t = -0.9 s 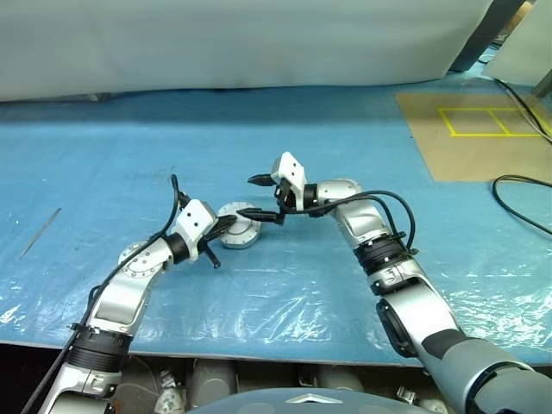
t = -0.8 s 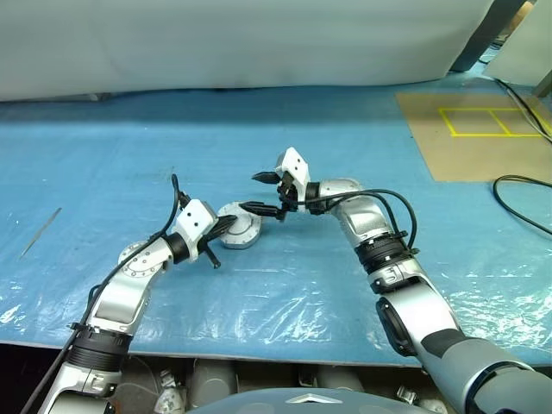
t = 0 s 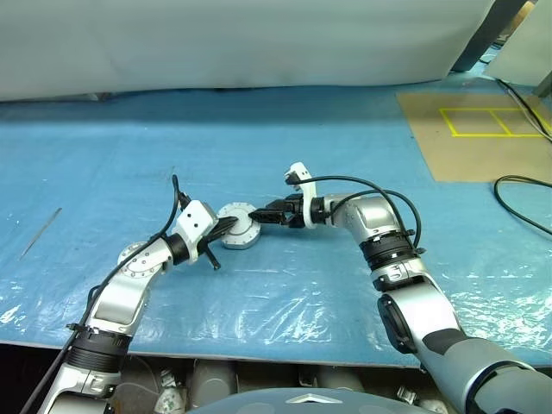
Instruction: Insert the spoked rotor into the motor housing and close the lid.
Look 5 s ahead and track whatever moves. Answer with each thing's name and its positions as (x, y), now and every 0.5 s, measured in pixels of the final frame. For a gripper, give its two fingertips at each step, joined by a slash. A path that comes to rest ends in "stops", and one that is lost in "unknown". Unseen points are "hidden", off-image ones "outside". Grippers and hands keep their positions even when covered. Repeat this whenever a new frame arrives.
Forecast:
round silver motor housing: (239, 225) (239, 225) (235, 228) (224, 228) (224, 214) (229, 163) (228, 155) (210, 169) (209, 171) (213, 171) (214, 173)
left gripper: (237, 218)/(230, 228) (236, 219)/(229, 229) (241, 220)/(232, 230) (214, 213)/(209, 222) (193, 202)/(188, 212) (202, 179)/(200, 190) (206, 159)/(206, 171) (215, 154)/(213, 167) (214, 154)/(213, 168) (217, 155)/(215, 168) (215, 158)/(213, 171)
right gripper: (248, 215)/(263, 208) (235, 223)/(244, 225) (233, 210)/(238, 225) (237, 215)/(241, 223) (239, 201)/(241, 210) (248, 156)/(248, 167) (245, 149)/(246, 160) (229, 160)/(232, 172) (229, 163)/(231, 174) (230, 154)/(233, 168) (235, 133)/(238, 154)

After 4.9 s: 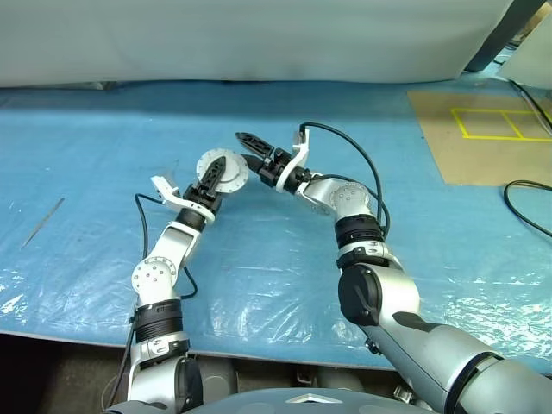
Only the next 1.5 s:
round silver motor housing: (223, 171) (179, 182) (136, 193) (100, 202)
left gripper: (224, 156)/(222, 169) (179, 167)/(179, 180) (133, 178)/(135, 190) (96, 186)/(100, 198)

